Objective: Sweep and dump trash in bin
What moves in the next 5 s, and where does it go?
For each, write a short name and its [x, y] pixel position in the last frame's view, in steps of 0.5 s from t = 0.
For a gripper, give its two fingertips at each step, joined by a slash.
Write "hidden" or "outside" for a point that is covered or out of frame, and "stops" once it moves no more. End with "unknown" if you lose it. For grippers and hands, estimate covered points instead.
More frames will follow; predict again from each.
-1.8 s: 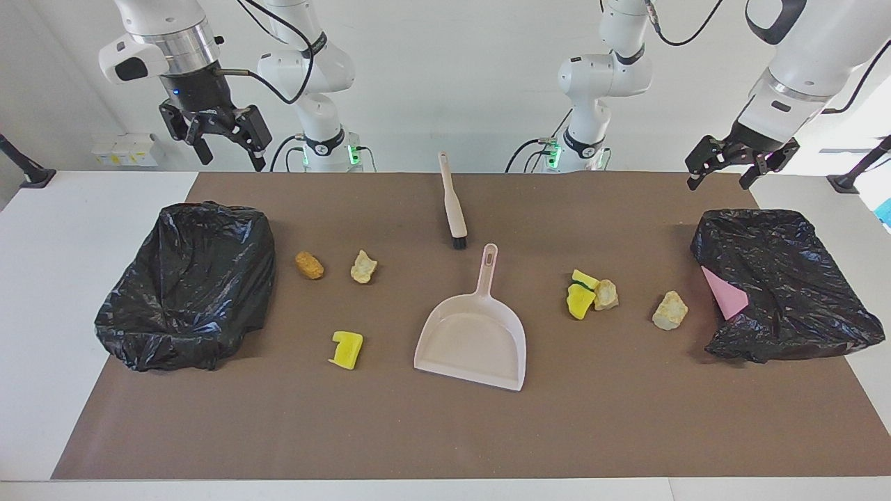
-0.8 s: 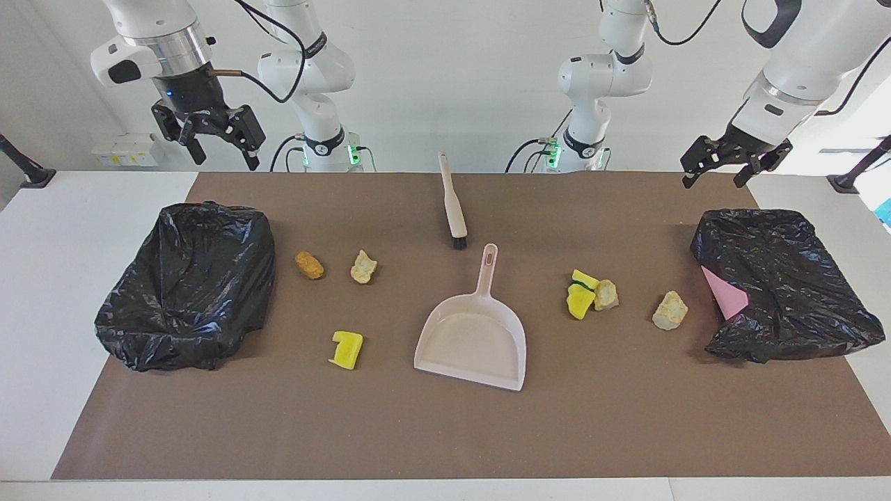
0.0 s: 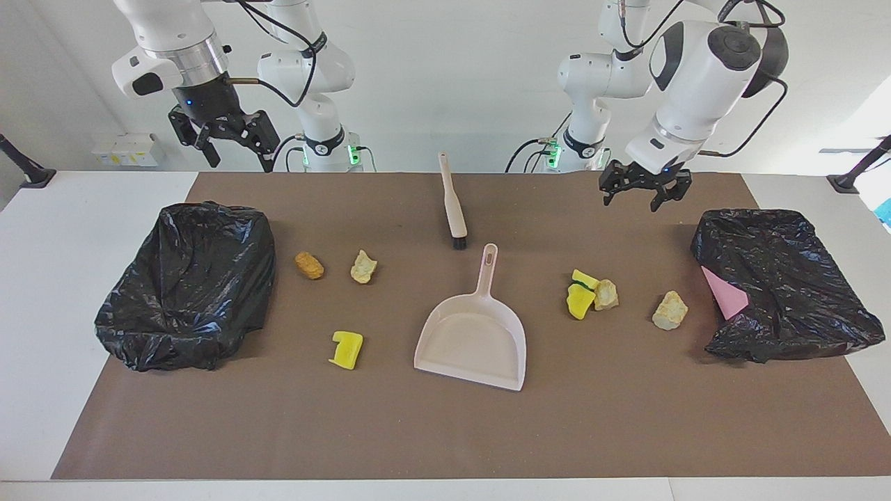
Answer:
beige hand brush: [452, 206] [452, 206] [452, 206] [452, 206] [452, 206] [452, 206] hidden hidden [527, 212] [558, 220] [598, 235]
robot's left gripper: [590, 204]/[632, 209] [515, 196]/[554, 202] [455, 180]/[490, 183] [428, 181]/[461, 183] [426, 186]/[455, 185] [437, 188]/[446, 187] [451, 189]/[461, 188] [481, 186]/[490, 184] [511, 190]/[520, 189] [548, 194]/[557, 193] [595, 212]/[605, 211]
robot's right gripper: [219, 163]/[268, 168] [216, 162]/[265, 167] [206, 161]/[254, 167] [218, 166]/[267, 171] [302, 222]/[349, 227] [407, 262]/[449, 270] [456, 265]/[496, 273] [467, 270]/[505, 277] [471, 276]/[493, 280] [484, 283]/[487, 284] [475, 280]/[488, 282]

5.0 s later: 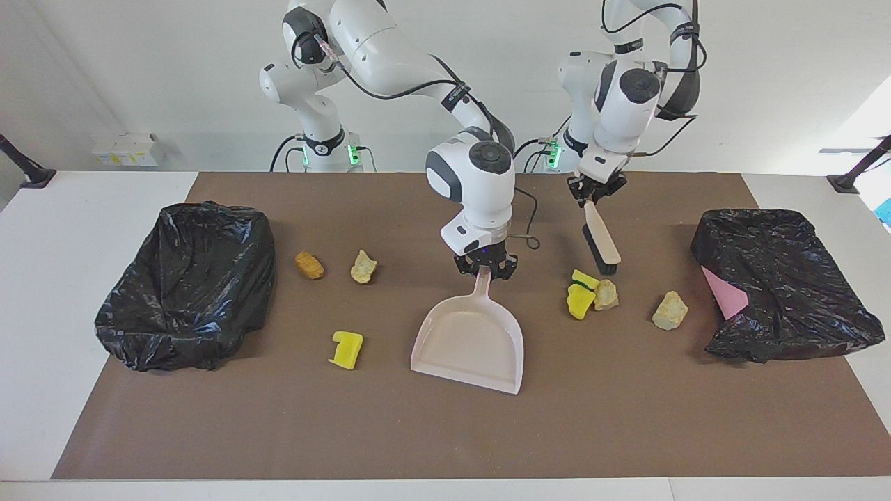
pale pink dustpan: [469, 337] [468, 335] [468, 335] [465, 333] [467, 329] [488, 328] [487, 323] [473, 307] [467, 290] stops
beige hand brush: [599, 235] [663, 267] [679, 284] [675, 296] [629, 294] [612, 287] [608, 285] [604, 283] [591, 280] [552, 273] [540, 275]
yellow sponge piece: [579, 302] [579, 302] [579, 302] [579, 302] [573, 299] [558, 296] [555, 296] [551, 296] [538, 294] [497, 291] [470, 293]
yellow and green sponge wedge: [585, 281] [585, 281] [585, 281] [584, 281] [576, 278] [561, 272] [556, 271] [552, 271] [540, 269] [499, 265] [476, 262]
small beige chunk: [606, 295] [606, 295] [606, 295] [604, 295] [596, 291] [580, 285] [576, 284] [573, 284] [559, 282] [515, 278] [484, 277]
large beige chunk: [670, 310] [670, 310] [671, 313] [658, 313] [614, 306] [599, 300] [595, 297] [591, 296] [578, 294] [533, 288] [502, 283]
robot's left gripper: [596, 212]/[605, 211] [657, 244]/[668, 243] [678, 268]/[689, 267] [655, 270]/[666, 270] [617, 263]/[627, 263] [594, 257]/[604, 256] [589, 254]/[599, 254] [585, 254]/[595, 252] [558, 249]/[568, 247] [507, 242]/[517, 241] [477, 233]/[487, 234]
robot's right gripper: [475, 280]/[488, 282] [466, 271]/[490, 275] [468, 272]/[487, 275] [468, 272]/[483, 275] [466, 270]/[479, 271] [458, 270]/[471, 266] [416, 278]/[425, 268] [408, 275]/[412, 263] [405, 278]/[408, 266] stops

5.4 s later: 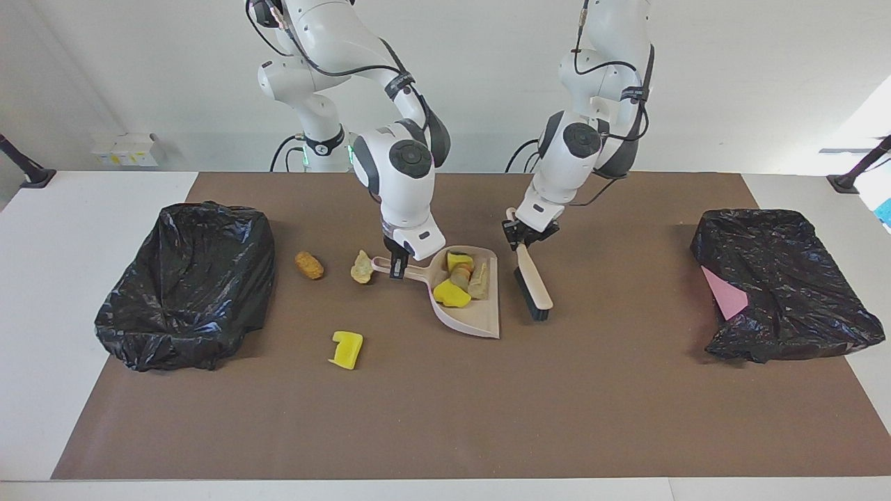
pale pink dustpan: [461, 288] [425, 292] [340, 274] [233, 255] [215, 251] [169, 244] [146, 244] [144, 238] [135, 230] [115, 217] [116, 213]
beige hand brush: [530, 276] [544, 271] [507, 239] [490, 216] stops
yellow sponge piece: [451, 294] [414, 301] [326, 283] [220, 262] [203, 257] [157, 249] [145, 252] [180, 258] [186, 260] stops
yellow and green sponge wedge: [459, 260] [425, 266] [343, 245] [241, 224] [224, 220] [185, 215] [173, 215] [186, 213] [206, 220] stops
small beige chunk: [461, 276] [425, 281] [340, 262] [236, 241] [218, 237] [179, 233] [173, 238] [210, 246] stops
large beige chunk: [479, 280] [444, 285] [362, 266] [257, 246] [241, 243] [200, 241] [188, 249] [212, 270] stops
robot's left gripper: [512, 249]/[521, 248] [529, 244]/[538, 243] [494, 216]/[504, 215] [477, 193]/[486, 193] [475, 195]/[484, 194] [475, 202]/[499, 198] [493, 225]/[525, 219] [532, 259]/[568, 253] [593, 267]/[633, 266] [634, 247]/[678, 248] [659, 214]/[706, 216]
robot's right gripper: [398, 280]/[400, 268] [360, 284]/[363, 272] [266, 266]/[271, 254] [156, 248]/[163, 236] [112, 235]/[120, 223] [78, 226]/[85, 213] [54, 219]/[63, 207] [62, 201]/[71, 188] [66, 178]/[77, 166] [51, 158]/[62, 146] [56, 151]/[67, 140]

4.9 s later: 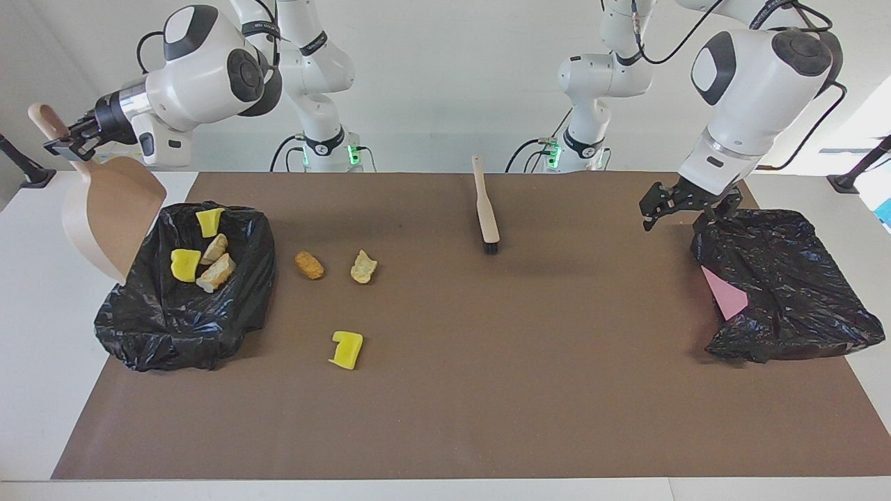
pale pink dustpan: [109, 209] [135, 223] [264, 272] [355, 307] [409, 324] [441, 334] [489, 341] [498, 342] [495, 356] stops
robot's left gripper: [653, 223]/[699, 224] [664, 204]/[712, 207] [661, 204]/[709, 206] [662, 203]/[709, 206] [662, 203]/[709, 206] [662, 203]/[709, 206] [662, 203]/[709, 206] [662, 203]/[710, 206] [663, 198]/[711, 201] [661, 197]/[709, 200] [644, 226]/[691, 231]
robot's right gripper: [48, 147]/[59, 135] [109, 181]/[121, 170] [208, 212]/[223, 204] [316, 236]/[332, 231] [388, 247]/[404, 246] [454, 269]/[468, 269] [486, 273]/[501, 274] [490, 283]/[504, 283] [485, 292]/[500, 292] [476, 277]/[512, 278] [463, 193]/[503, 191]

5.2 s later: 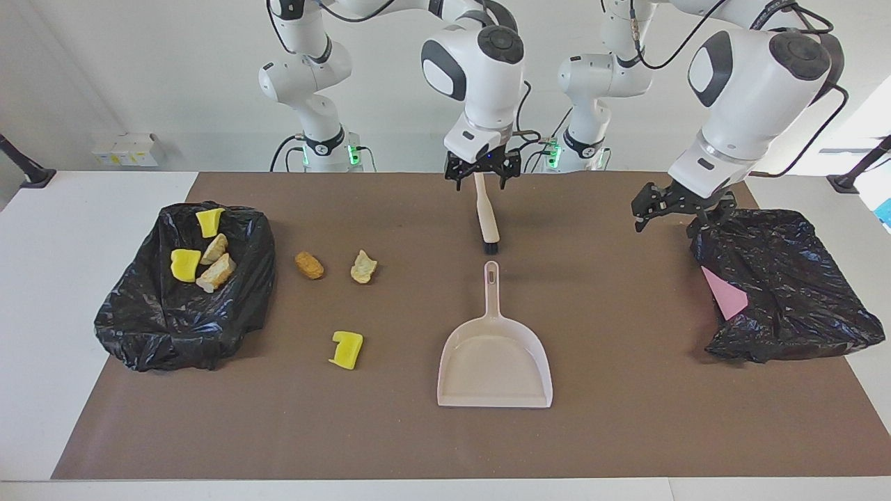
pale pink dustpan: [494, 359] [494, 359] [494, 359] [494, 359] [494, 359] [494, 359] [542, 347] [598, 333] [617, 326] [603, 311] [583, 299]
beige hand brush: [486, 212] [486, 212] [486, 212] [486, 212] [486, 212] [486, 212] [488, 212] [490, 213] [454, 225] [374, 232] [321, 237]
robot's left gripper: [630, 236]/[677, 241] [568, 270]/[613, 275] [515, 290]/[557, 295] [478, 296]/[518, 300] [481, 301]/[500, 303] [492, 300]/[505, 301] [545, 288]/[559, 290] [605, 268]/[620, 272] [644, 264]/[657, 272] [650, 265]/[660, 276] [634, 269]/[640, 282]
robot's right gripper: [456, 175]/[496, 174] [458, 168]/[494, 164] [456, 162]/[490, 158] [464, 177]/[496, 172] [464, 183]/[495, 178] [474, 184]/[485, 182] [475, 184]/[484, 182] [476, 184]/[485, 182] [450, 191]/[460, 191] [376, 194]/[386, 196] [318, 198]/[328, 203]

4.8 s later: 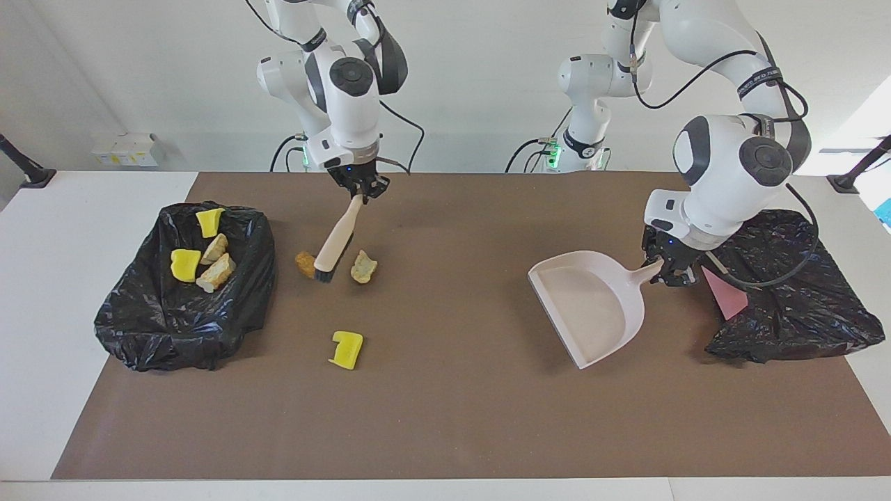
pale pink dustpan: [592, 302] [571, 294] [527, 286] [482, 273] [474, 271] [472, 269] [475, 273] [478, 278] [478, 277] [475, 272] [473, 270]
beige hand brush: [338, 238] [297, 237] [295, 231] [305, 239] [352, 246] [409, 245] [426, 246] [389, 270] [349, 287] [313, 307] [318, 332]
orange-brown nugget: [309, 264] [309, 264] [309, 264] [322, 269] [367, 281] [419, 288] [428, 294] stops
pale yellow chunk: [363, 267] [363, 267] [363, 267] [363, 267] [382, 268] [434, 264] [458, 266] [464, 270] [464, 270] [461, 265] [459, 263]
robot's left gripper: [645, 269]/[652, 281] [601, 272]/[605, 284] [547, 257]/[551, 267] [521, 242]/[526, 252] [522, 243]/[527, 253] [518, 244]/[523, 253] [522, 253]/[525, 263] [529, 258]/[533, 268] [525, 249]/[531, 258] [518, 237]/[524, 246] [517, 236]/[523, 245]
robot's right gripper: [338, 200]/[348, 204] [313, 194]/[323, 198] [307, 194]/[317, 197] [321, 205]/[331, 206] [364, 209]/[374, 210] [421, 210]/[431, 211] [432, 200]/[442, 200] [389, 232]/[400, 232] [328, 245]/[339, 245] [286, 272]/[298, 271] [289, 292]/[301, 289]

